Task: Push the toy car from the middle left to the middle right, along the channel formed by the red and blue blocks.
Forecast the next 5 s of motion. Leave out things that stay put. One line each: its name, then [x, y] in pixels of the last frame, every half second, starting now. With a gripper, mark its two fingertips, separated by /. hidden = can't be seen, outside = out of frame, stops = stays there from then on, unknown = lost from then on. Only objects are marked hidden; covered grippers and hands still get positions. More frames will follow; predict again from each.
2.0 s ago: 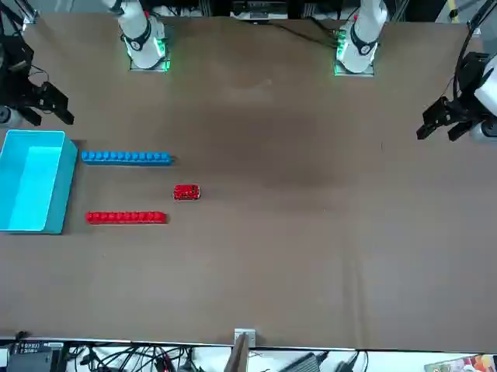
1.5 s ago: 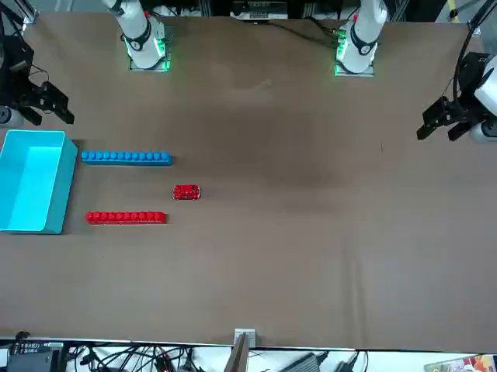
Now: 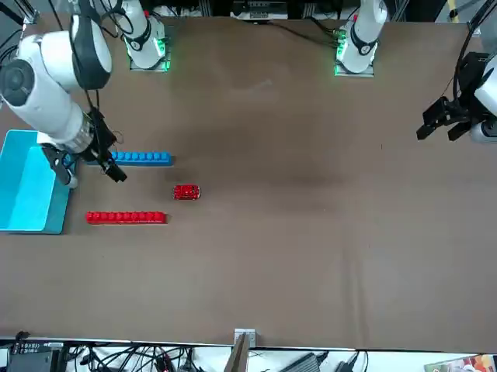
left gripper: [125, 178]/[120, 181] [136, 193]/[127, 197] [151, 197]/[143, 201] [159, 198]/[153, 201] [167, 199]/[162, 201] [173, 200]/[169, 202] [175, 201]/[172, 202] [178, 200]/[175, 202] [181, 200]/[178, 202] [183, 200]/[180, 202] [186, 200]/[183, 202]

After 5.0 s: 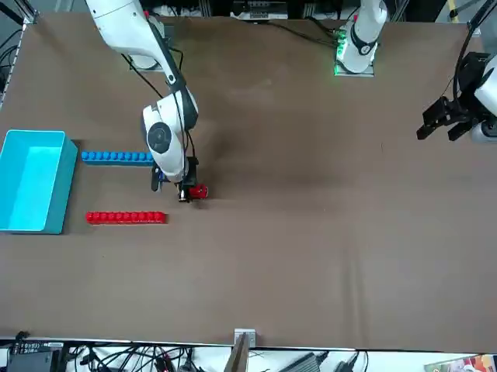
red toy car: [195, 191] [198, 191] [202, 191] [206, 191] [207, 191] [211, 192] [217, 192] [217, 192] [187, 192] [141, 192] [120, 192]
left gripper: [186, 200]/[183, 202] [190, 200]/[187, 201] [193, 199]/[190, 201] [197, 199]/[194, 201] [199, 199]/[196, 201] [202, 199]/[199, 201] [209, 200]/[206, 201] [215, 203]/[212, 204] [215, 202]/[212, 204] [209, 195]/[206, 196] [188, 182]/[185, 184]

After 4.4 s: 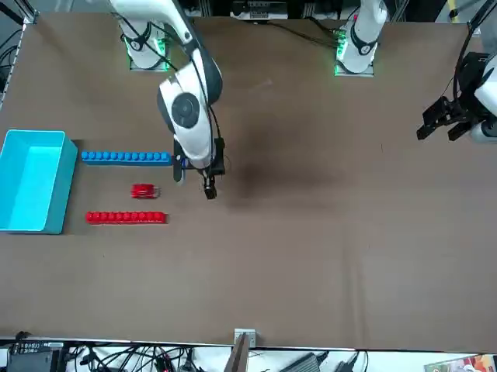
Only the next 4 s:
red toy car: [144, 191] [123, 192] [102, 193] [88, 194] stops
left gripper: [213, 197]/[210, 198] [192, 184]/[189, 186] [171, 172]/[168, 175] [148, 161]/[142, 163] [122, 153]/[105, 154] [96, 145]/[68, 144] [84, 137]/[53, 135] [81, 128]/[49, 127] [77, 119]/[44, 118]

